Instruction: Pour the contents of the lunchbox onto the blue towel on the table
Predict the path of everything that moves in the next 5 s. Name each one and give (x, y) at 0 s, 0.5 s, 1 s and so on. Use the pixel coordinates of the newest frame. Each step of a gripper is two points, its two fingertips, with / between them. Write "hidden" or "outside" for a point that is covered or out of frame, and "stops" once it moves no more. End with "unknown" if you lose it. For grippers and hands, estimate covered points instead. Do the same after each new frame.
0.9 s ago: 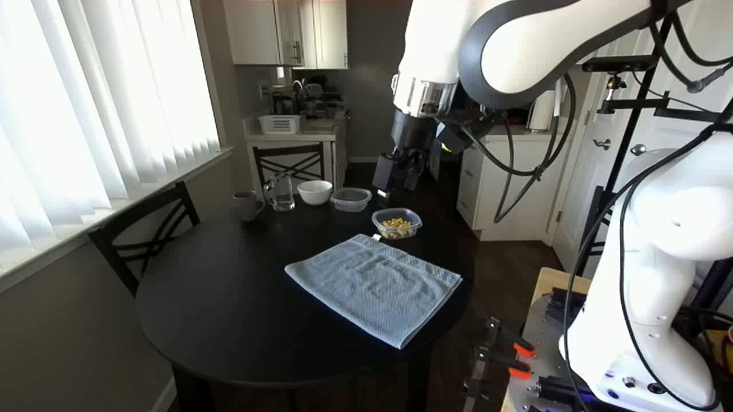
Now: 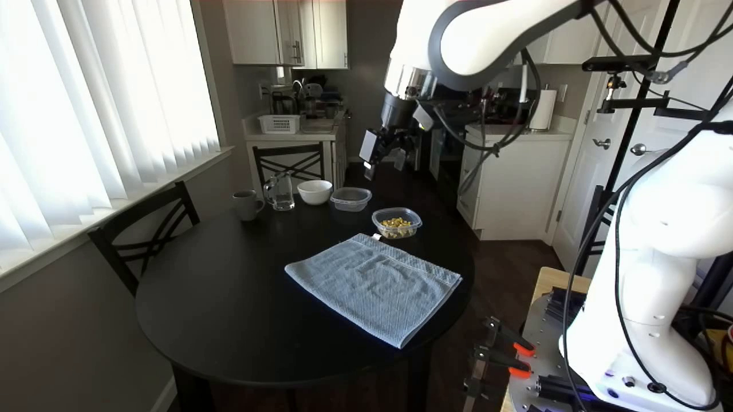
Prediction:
clear plastic lunchbox: (396, 223) (396, 223) (396, 223) (396, 223) (396, 223) (396, 223) (396, 223) (396, 223) (396, 223) (400, 213) (404, 200)
yellow snack pieces: (396, 227) (396, 227) (396, 227) (396, 227) (396, 227) (396, 227) (396, 227) (396, 227) (396, 227) (399, 216) (403, 205)
gripper: (398, 169)/(370, 179) (377, 176)/(350, 182) (381, 204)/(355, 210) (379, 203)/(353, 210) (385, 198)/(360, 204) (384, 208)/(362, 215) (391, 217)/(369, 224) (388, 223)/(369, 230) (380, 227)/(372, 230) (379, 222)/(378, 223) (386, 207)/(385, 208)

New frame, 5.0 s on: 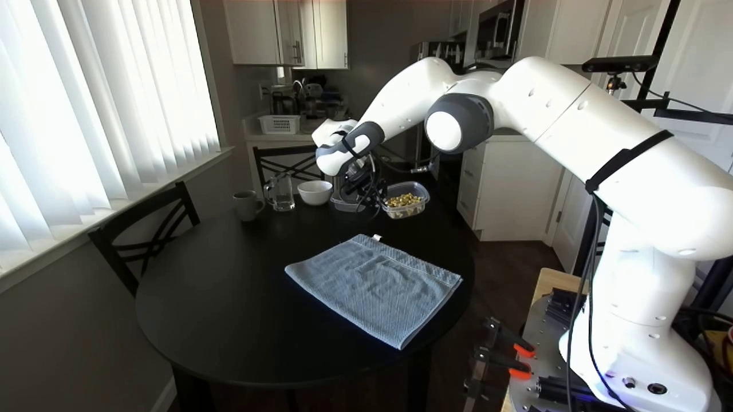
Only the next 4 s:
clear plastic lunchbox: (404, 200) (394, 215) (388, 221) (379, 230) (375, 239) (381, 241) (382, 247) (390, 245) (378, 242)
yellow snack pieces: (403, 205) (392, 220) (385, 227) (377, 237) (375, 249) (381, 255) (383, 263) (393, 266) (381, 280)
gripper: (386, 207)/(385, 208) (372, 223)/(371, 224) (370, 222)/(369, 223) (362, 229)/(361, 230) (366, 236)/(365, 237) (373, 234)/(372, 234) (377, 240)/(376, 240) (394, 232)/(394, 231) (387, 218)/(387, 216)

